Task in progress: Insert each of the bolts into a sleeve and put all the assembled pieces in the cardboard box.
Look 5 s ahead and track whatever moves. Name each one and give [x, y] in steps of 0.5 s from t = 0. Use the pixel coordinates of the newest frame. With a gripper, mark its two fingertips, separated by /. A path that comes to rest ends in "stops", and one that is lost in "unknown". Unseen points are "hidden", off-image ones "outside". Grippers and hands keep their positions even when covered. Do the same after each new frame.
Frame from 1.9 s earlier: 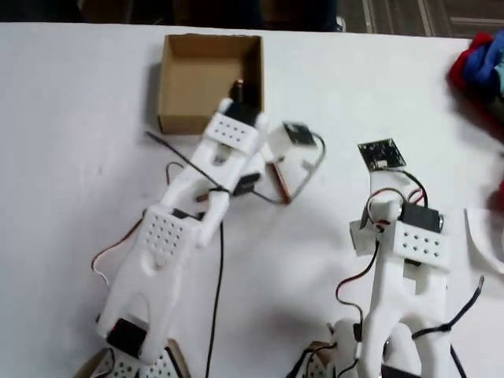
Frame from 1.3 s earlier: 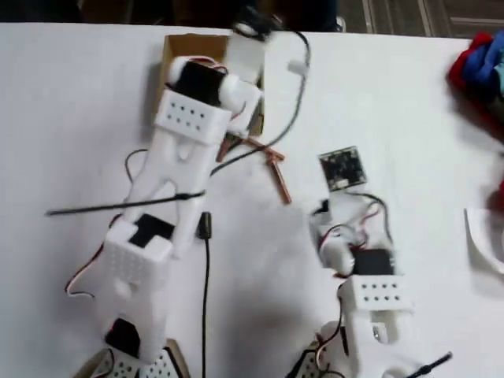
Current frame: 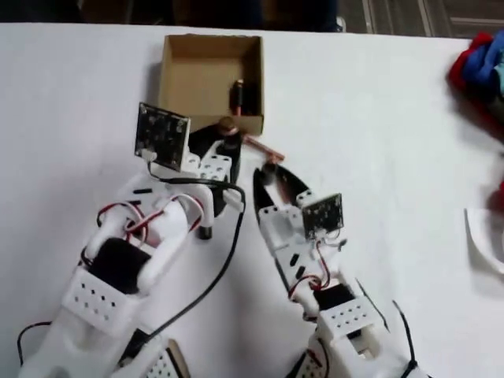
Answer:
copper bolt: [229, 129] [247, 121] [265, 113] [270, 117] [272, 121] [271, 144] [269, 155] [269, 162] [273, 167] [272, 122] [261, 60]
black sleeve: [269, 172] hidden hidden hidden hidden [269, 172] [269, 171] [268, 173] [273, 175] [274, 144] hidden
left gripper: [219, 126]/[237, 132] [237, 118]/[255, 124] [255, 110]/[274, 116] [261, 114]/[279, 119] [263, 117]/[281, 123] [262, 140]/[280, 148] [261, 151]/[278, 160] [242, 143]/[263, 157] [163, 146]/[187, 149] [103, 196]/[121, 197] [90, 207]/[109, 205]
right gripper: [258, 169]/[278, 165] [258, 169]/[278, 165] [258, 169]/[277, 164] [250, 171]/[269, 165] [256, 169]/[275, 164] [259, 169]/[278, 164] [259, 169]/[278, 164] [260, 169]/[279, 164] [264, 172]/[283, 168] [262, 129]/[281, 126] [253, 70]/[270, 66]

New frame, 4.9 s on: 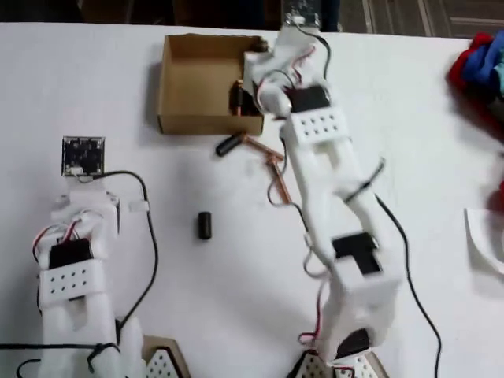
copper bolt: [264, 57] [248, 72] [233, 87] [224, 97] stops
left gripper: [88, 206]/[108, 205] [95, 208]/[115, 208] [102, 210]/[122, 211] [106, 211]/[126, 213] stops
right gripper: [256, 68]/[273, 64] [241, 80]/[258, 76] [226, 92]/[242, 89] [230, 97]/[248, 95] [264, 93]/[285, 92] [251, 117]/[261, 109] [238, 141]/[237, 126] [232, 156]/[223, 136] [232, 155]/[225, 136] [233, 156]/[226, 138] [233, 158]/[226, 142]

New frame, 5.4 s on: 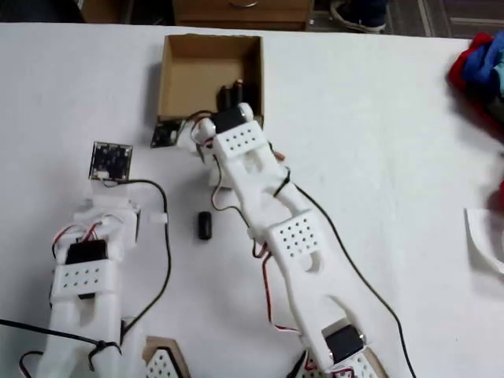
copper bolt: hidden hidden hidden hidden [279, 180] [279, 180] [290, 180] [309, 179] [318, 180] [315, 181] [291, 188]
black sleeve: hidden hidden hidden hidden hidden [417, 227] [416, 228] [415, 234] [418, 243] stops
left gripper: [106, 213]/[127, 215] [106, 213]/[127, 215] [136, 196]/[157, 198] [166, 178]/[186, 182] [199, 164]/[219, 168] [240, 166]/[262, 166] [269, 169]/[293, 166] [291, 171]/[315, 167] [307, 169]/[330, 169] [306, 175]/[327, 175] [283, 181]/[299, 184]
right gripper: [228, 166]/[222, 151] [232, 161]/[226, 147] [288, 174]/[289, 164] [343, 187]/[353, 181] [391, 200]/[405, 199] [408, 215]/[411, 223] [414, 222]/[414, 234] [413, 227]/[413, 239] [416, 235]/[415, 248] stops

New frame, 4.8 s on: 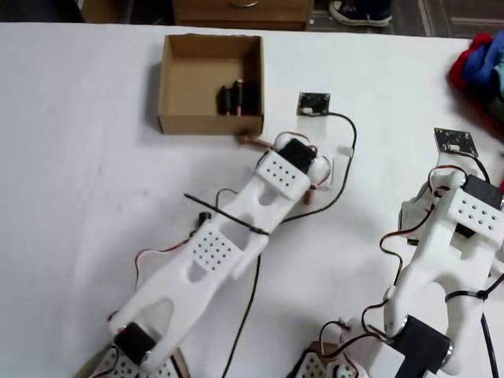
copper bolt: [312, 181] [272, 204] [254, 216] [250, 216] [248, 214] [252, 213] [242, 209] [240, 186] [239, 163] [230, 141] [230, 135]
black sleeve: [418, 243] [418, 243] [418, 240] [418, 239] [418, 239] [418, 239] [419, 238] [369, 220] [319, 202] [286, 186] [274, 166]
left gripper: [303, 178]/[321, 180] [263, 199]/[278, 203] [246, 212]/[260, 216] [243, 208]/[258, 212] [243, 199]/[260, 204] [247, 199]/[260, 202] [236, 195]/[249, 198] [233, 176]/[248, 179] [230, 158]/[248, 161] [215, 132]/[234, 133] [212, 122]/[231, 121]
right gripper: [417, 235]/[416, 248] [417, 235]/[416, 248] [417, 234]/[416, 246] [417, 232]/[416, 245] [417, 232]/[416, 245] [417, 232]/[416, 245] [417, 232]/[417, 244] [364, 218]/[371, 224] [310, 205]/[325, 203] [277, 190]/[295, 184] [264, 166]/[283, 161]

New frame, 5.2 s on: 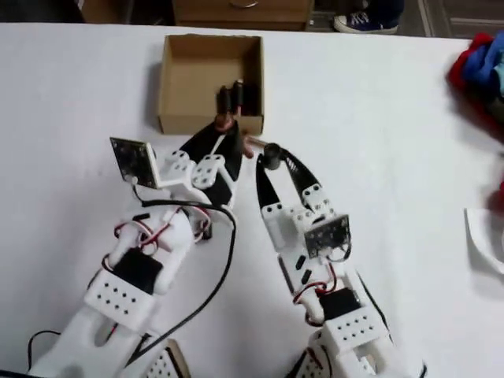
copper bolt: [234, 136] [254, 107] [271, 131] [281, 149] [286, 161] [288, 169] [292, 169] [283, 113] [271, 71] [237, 70] hidden
black sleeve: [272, 156] [274, 171] [284, 172] [287, 172] [287, 173] [287, 174] [292, 172] [282, 118] [271, 74] hidden hidden
left gripper: [216, 124]/[235, 122] [235, 92]/[257, 92] [255, 116]/[275, 119] [267, 137]/[287, 143] [275, 154]/[305, 165] [261, 143]/[294, 155] [175, 150]/[204, 158] [112, 191]/[138, 197] [102, 212]/[128, 216] stops
right gripper: [261, 155]/[281, 150] [263, 169]/[283, 165] [273, 169]/[292, 165] [277, 169]/[295, 165] [277, 170]/[296, 165] [277, 170]/[298, 166] [281, 168]/[303, 165] [272, 115]/[293, 113] [261, 76]/[280, 72] [229, 77]/[246, 72] [208, 85]/[225, 80]

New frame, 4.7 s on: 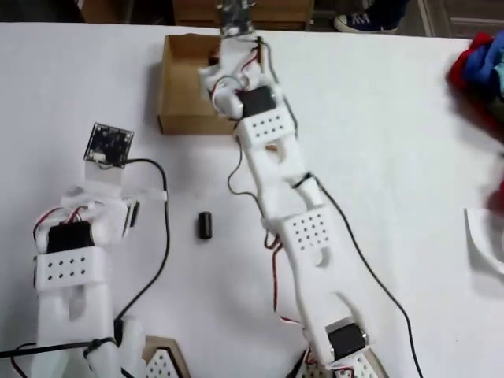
copper bolt: [216, 72] hidden hidden hidden [212, 101] hidden hidden [212, 101] stops
black sleeve: [205, 225] [205, 225] [205, 225] [205, 225] [205, 225] [205, 225] [205, 225] [205, 225] [205, 225] [205, 225] [220, 219]
left gripper: [102, 212]/[128, 217] [103, 215]/[129, 219] [104, 217]/[130, 222] [105, 219]/[131, 223] [105, 216]/[131, 220] [82, 217]/[111, 210] [83, 219]/[113, 213] stops
right gripper: [209, 80]/[225, 75] [207, 88]/[225, 83] [206, 96]/[225, 91] [212, 103]/[232, 97] [246, 99]/[268, 96] [214, 112]/[239, 106] [202, 166]/[226, 161] [189, 220]/[214, 216] [191, 228]/[215, 224] [192, 228]/[213, 224] [209, 221]/[228, 217]

